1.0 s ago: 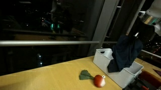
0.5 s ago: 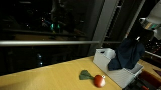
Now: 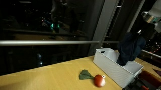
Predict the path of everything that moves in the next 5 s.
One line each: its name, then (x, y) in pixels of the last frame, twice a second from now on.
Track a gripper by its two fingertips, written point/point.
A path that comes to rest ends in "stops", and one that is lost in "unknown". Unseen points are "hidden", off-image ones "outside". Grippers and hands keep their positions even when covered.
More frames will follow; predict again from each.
dark blue cloth: (131, 49) (123, 51) (121, 58) (120, 62) (119, 65) (118, 67) (118, 67) hidden hidden hidden (118, 67)
plush radish with green leaves: (93, 79) (93, 79) (93, 79) (93, 79) (93, 79) (93, 79) (93, 79) (92, 80) (92, 80) (98, 73) (108, 57)
gripper: (135, 37)/(135, 38) (127, 39)/(126, 40) (124, 47)/(124, 48) (124, 48)/(122, 52) (118, 43)/(114, 50) (108, 55)/(105, 63) (102, 65)/(99, 73) (99, 74)/(95, 83) (98, 78)/(95, 85) (97, 76)/(96, 78) (109, 56)/(108, 57)

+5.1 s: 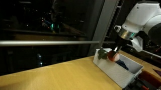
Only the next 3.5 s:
plush radish with green leaves: (109, 55) (126, 51) (131, 53) (127, 70) (125, 70) stops
gripper: (111, 54)/(111, 55) (128, 49)/(127, 49) (133, 51)/(131, 53) (134, 50)/(130, 54) (133, 50)/(129, 55) stops

